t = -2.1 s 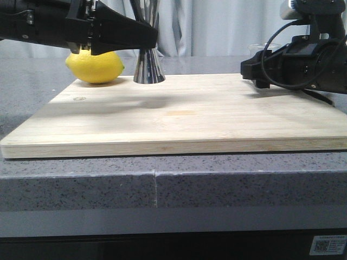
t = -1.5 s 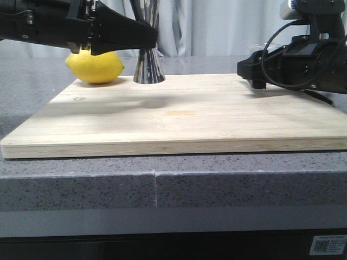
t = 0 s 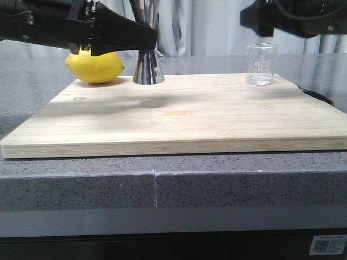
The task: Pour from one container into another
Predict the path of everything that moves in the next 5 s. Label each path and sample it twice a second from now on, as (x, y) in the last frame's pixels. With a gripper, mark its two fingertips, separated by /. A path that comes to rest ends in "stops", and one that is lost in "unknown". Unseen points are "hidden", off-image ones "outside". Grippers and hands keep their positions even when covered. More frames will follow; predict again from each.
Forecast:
steel double-cone jigger: (146, 38) (145, 40) (143, 43) (134, 39) (129, 42) (129, 48) (129, 54) (129, 58) stops
robot's left gripper: (154, 37)/(156, 38) (154, 38)/(156, 40) (152, 42)/(154, 44) (143, 41)/(145, 43) (135, 42)/(137, 43) (137, 57)/(139, 58) (137, 60)/(139, 61) (137, 63)/(139, 65) (136, 66)/(138, 67) (136, 66)/(138, 68) (133, 77)/(136, 82)
robot's right gripper: (249, 13)/(279, 8) outside outside outside stops

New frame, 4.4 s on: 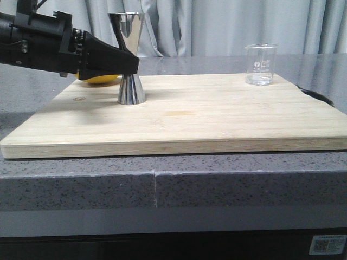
robot's left gripper: (136, 66)/(138, 68) (134, 75)/(136, 78) (131, 76)/(136, 84) (113, 72)/(116, 76) (82, 6)/(86, 5) outside outside outside outside outside outside

